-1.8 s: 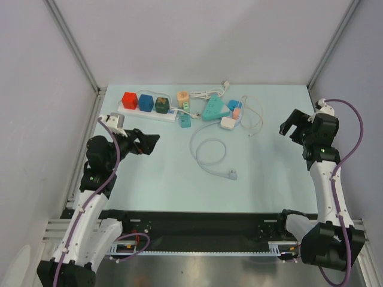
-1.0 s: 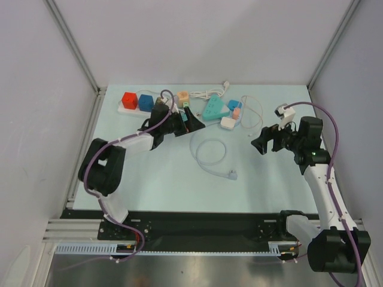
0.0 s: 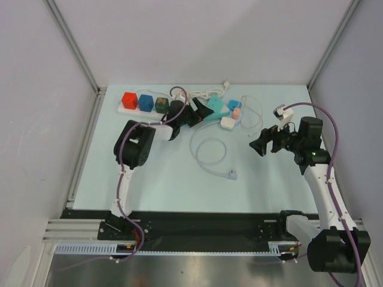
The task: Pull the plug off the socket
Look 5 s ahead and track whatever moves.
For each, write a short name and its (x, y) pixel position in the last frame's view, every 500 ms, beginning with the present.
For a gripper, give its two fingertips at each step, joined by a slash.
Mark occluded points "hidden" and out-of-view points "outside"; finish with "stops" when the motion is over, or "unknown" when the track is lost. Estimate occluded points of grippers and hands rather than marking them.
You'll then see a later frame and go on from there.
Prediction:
teal triangular adapter: (215, 109) (215, 109) (216, 110) (219, 114) (221, 118) (222, 123) (219, 128) (221, 130) stops
pink charger with cable: (236, 113) (237, 113) (237, 115) (236, 125) (234, 135) (233, 143) (235, 144) (239, 143) (241, 141) stops
white cube adapter: (227, 123) (228, 123) (228, 125) (225, 132) (223, 140) (221, 147) (223, 151) (228, 151) (230, 151) stops
bright blue square plug: (234, 105) (235, 105) (236, 107) (237, 115) (238, 124) (238, 130) (237, 129) (240, 128) (241, 127) stops
round pale blue socket with cord: (230, 117) (230, 117) (231, 118) (229, 124) (228, 131) (226, 137) (227, 139) (230, 139) stops
robot's left gripper: (203, 119)/(213, 112) (207, 115)/(215, 108) (210, 114)/(214, 110) (215, 107)/(218, 105) (213, 114)/(216, 113) (211, 124)/(215, 125) (208, 133)/(212, 135) (211, 137)/(215, 138) (214, 139)/(218, 141) stops
robot's right gripper: (250, 143)/(265, 134) (250, 143)/(265, 134) (250, 143)/(265, 134) (251, 143)/(266, 134) (253, 142)/(269, 133) (248, 146)/(262, 137) (238, 141)/(250, 133) (239, 140)/(251, 132) (239, 141)/(250, 138) (238, 143)/(249, 142) (239, 141)/(243, 141)

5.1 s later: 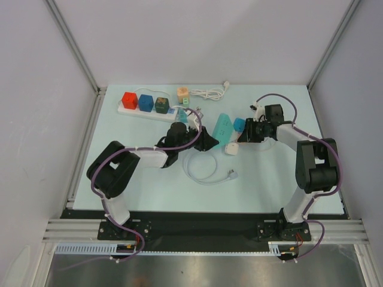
teal triangular adapter: (223, 131) (222, 133) (222, 135) (227, 140) (193, 147) (161, 150) (151, 148) (144, 151) (141, 152) stops
white cube adapter: (232, 149) (232, 150) (233, 151) (238, 150) (240, 149) (239, 149) (239, 150) (238, 151) (237, 151) stops
round pale blue socket with cord: (232, 138) (231, 138) (231, 139) (237, 138) (239, 136) (238, 136) (238, 136) (236, 137) (234, 138) (233, 136) (232, 135)
robot's left gripper: (215, 140)/(219, 142) (219, 135)/(227, 140) (223, 136)/(227, 139) (236, 142)/(238, 144) (198, 142)/(201, 142) (150, 150)/(154, 147) (147, 148)/(153, 142) (131, 144)/(145, 135) (160, 144)/(175, 143) (208, 137)/(223, 142) (223, 137)/(235, 142)
robot's right gripper: (239, 141)/(243, 141) (237, 141)/(241, 141) (239, 142)/(243, 142) (246, 140)/(251, 140) (247, 140)/(251, 141) (246, 140)/(251, 140) (246, 140)/(250, 141) (245, 141)/(249, 141) (242, 142)/(246, 141) (242, 140)/(245, 139) (241, 139)/(244, 138)

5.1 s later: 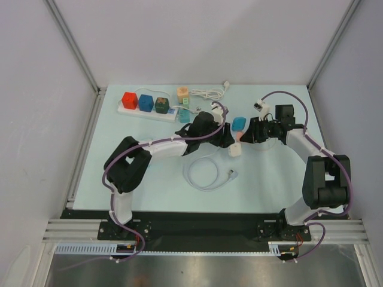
pink charger with cable: (241, 137) (244, 134) (254, 127) (266, 119) (280, 107) (285, 113) (287, 118) stops
white cube adapter: (235, 149) (239, 147) (237, 142) (222, 140) (222, 143) (221, 147) (222, 149) (225, 149) (225, 148) (225, 153) (224, 156)
bright blue square plug: (239, 124) (241, 121) (236, 116) (221, 115) (221, 117) (220, 120) (220, 121) (218, 123) (215, 122) (214, 129) (216, 132)
round pale blue socket with cord: (232, 135) (234, 133) (230, 129) (217, 128) (218, 130) (217, 134) (218, 135) (218, 136) (217, 136) (217, 143) (218, 146)
robot's left gripper: (226, 138)/(234, 141) (230, 136)/(235, 137) (227, 130)/(232, 130) (215, 133)/(220, 133) (213, 131)/(218, 132) (212, 136)/(217, 137) (214, 137)/(219, 138) (215, 139)/(219, 140) (214, 141)/(218, 139) (215, 150)/(219, 147) (217, 153)/(221, 149)
robot's right gripper: (241, 139)/(244, 138) (243, 136)/(247, 135) (256, 130)/(261, 128) (276, 119)/(282, 117) (288, 99)/(293, 97) (282, 115)/(287, 114) (280, 119)/(293, 117) (262, 123)/(275, 113) (233, 163)/(237, 141) (229, 163)/(230, 140) (224, 166)/(223, 149)

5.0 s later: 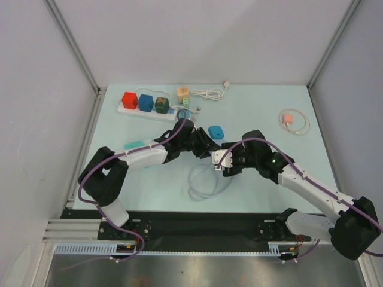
white cube adapter: (224, 157) (224, 157) (224, 154) (240, 129) (256, 121) (271, 126) (284, 130) hidden hidden hidden hidden
bright blue square plug: (216, 132) (215, 133) (216, 132) (208, 131) (206, 131) (208, 131) (211, 133) (219, 145) (227, 157) (232, 164) (232, 162)
round pale blue socket with cord: (218, 146) (218, 146) (218, 145) (210, 146) (207, 147) (208, 146) (210, 147) (217, 157) (223, 167) (227, 172) (226, 168)
robot's left gripper: (217, 152)/(221, 149) (217, 153)/(221, 149) (216, 151)/(220, 148) (202, 152)/(206, 149) (205, 147)/(209, 146) (204, 147)/(209, 148) (206, 148)/(210, 150) (216, 156)/(219, 160) (217, 168)/(220, 173) (218, 171)/(221, 176) (218, 167)/(221, 172)
robot's right gripper: (224, 165)/(223, 149) (225, 153)/(225, 150) (227, 152)/(227, 148) (236, 138)/(237, 134) (275, 126)/(278, 125) (285, 126)/(288, 126) (283, 126)/(292, 129) (280, 128)/(291, 118) (247, 159)/(245, 138) (235, 175)/(231, 155) (233, 173)/(230, 160)

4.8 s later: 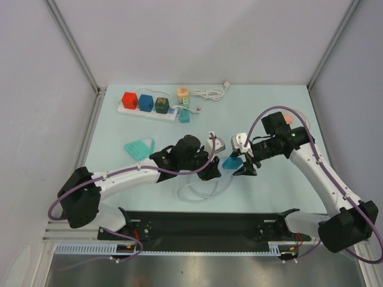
bright blue square plug: (232, 163) (230, 160) (229, 156) (231, 152) (243, 143) hidden hidden hidden hidden (300, 123) (300, 123)
round pale blue socket with cord: (227, 170) (226, 164) (225, 165) (227, 162) (215, 158) (209, 153) (198, 151) (185, 151) (175, 150) (172, 145) (195, 128)
robot's left gripper: (218, 169)/(221, 174) (219, 166)/(222, 170) (218, 166)/(222, 169) (221, 163)/(224, 165) (210, 157)/(215, 159) (206, 156)/(211, 158) (193, 155)/(198, 157) (179, 158)/(185, 159) (163, 156)/(168, 155) (170, 147)/(174, 146) (187, 138)/(191, 137)
robot's right gripper: (233, 174)/(229, 159) (232, 165)/(231, 158) (229, 160)/(228, 157) (231, 155)/(231, 151) (245, 146)/(246, 142) (276, 130)/(279, 129) (295, 122)/(298, 122) (288, 123)/(302, 120) (253, 126)/(267, 116) (249, 145)/(260, 134) (250, 144)/(261, 133)

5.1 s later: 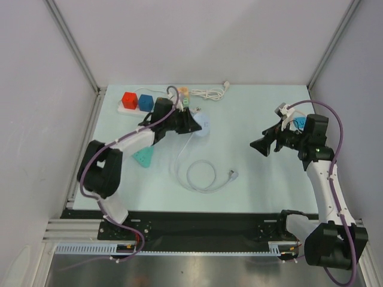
round pale blue socket with cord: (200, 124) (230, 109) (232, 108) (231, 111) stops
dark green cube adapter: hidden (162, 105) (162, 105) (162, 105) (162, 105) (162, 105) (162, 105) (162, 105) (162, 106) (158, 112) (154, 117)
robot's left gripper: (197, 129)/(201, 128) (228, 113)/(231, 112) (231, 112)/(235, 109) (223, 114)/(234, 107) (208, 103)/(223, 100) (166, 114)/(181, 106) (158, 112)/(170, 98) (161, 114)/(171, 99) (159, 113)/(167, 98) (157, 117)/(164, 103) (147, 124)/(158, 115)
robot's right gripper: (251, 143)/(262, 132) (257, 139)/(271, 130) (258, 138)/(272, 130) (259, 137)/(274, 130) stops

